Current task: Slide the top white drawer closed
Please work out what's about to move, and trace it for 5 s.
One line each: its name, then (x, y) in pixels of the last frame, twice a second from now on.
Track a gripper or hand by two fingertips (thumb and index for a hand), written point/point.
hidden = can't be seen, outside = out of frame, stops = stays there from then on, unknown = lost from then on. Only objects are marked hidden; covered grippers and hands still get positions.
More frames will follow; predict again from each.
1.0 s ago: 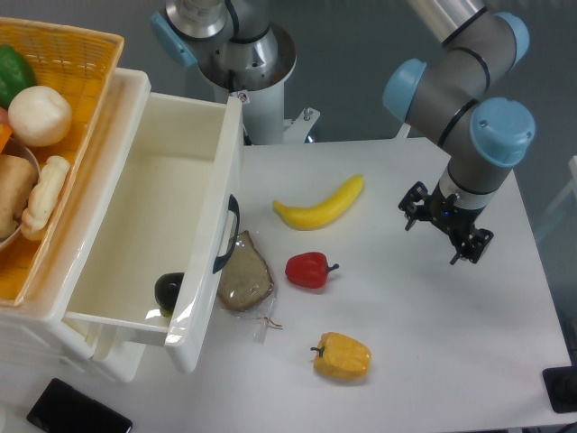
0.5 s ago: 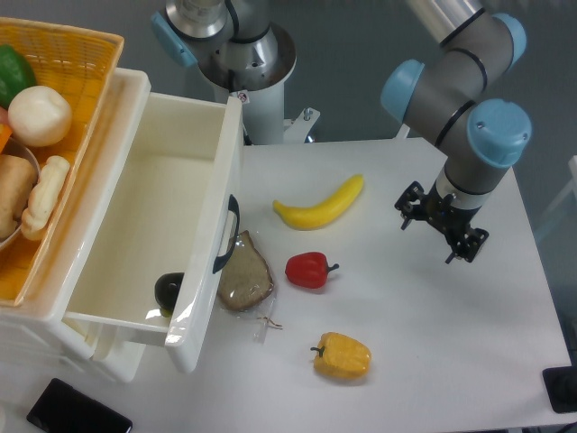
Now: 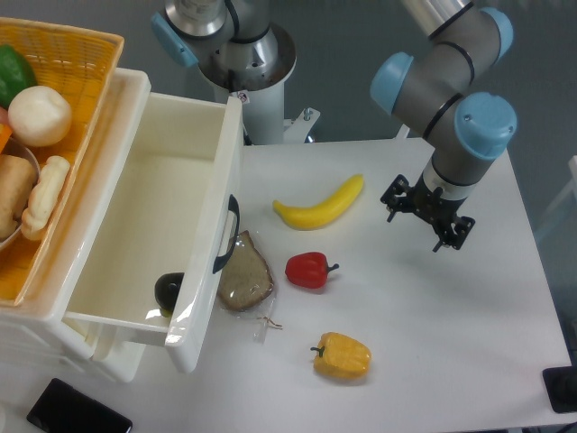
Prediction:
white drawer with black handle: (160, 227) (160, 227) (160, 227) (160, 227) (160, 227) (160, 227) (159, 227) (150, 226) (137, 224) (118, 222) (101, 220)
dark round fruit: (170, 292) (170, 292) (170, 292) (170, 292) (170, 292) (170, 292) (169, 292) (159, 290) (143, 288) (123, 286) (103, 283)
gripper: (434, 244)/(393, 217) (385, 250)/(370, 245) (309, 254)/(309, 254) (279, 258)/(279, 258) (256, 250)/(256, 250) (247, 247)/(247, 247) (239, 244)/(239, 244) (229, 241)/(229, 241) (216, 241)/(216, 241) (197, 238)/(197, 238) (174, 234)/(174, 234)

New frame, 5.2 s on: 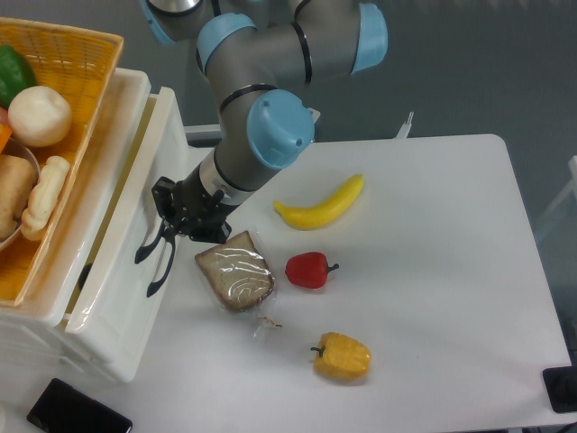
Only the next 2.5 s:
white drawer with black handle: (93, 219) (81, 218) stops
human hand: outside outside outside outside (142, 307)/(160, 296) (144, 267)/(162, 250)
gripper: (167, 233)/(167, 233) (156, 231)/(156, 231) (158, 232)/(158, 232) (264, 244)/(237, 230) (384, 248)/(345, 236) (429, 250)/(380, 233)

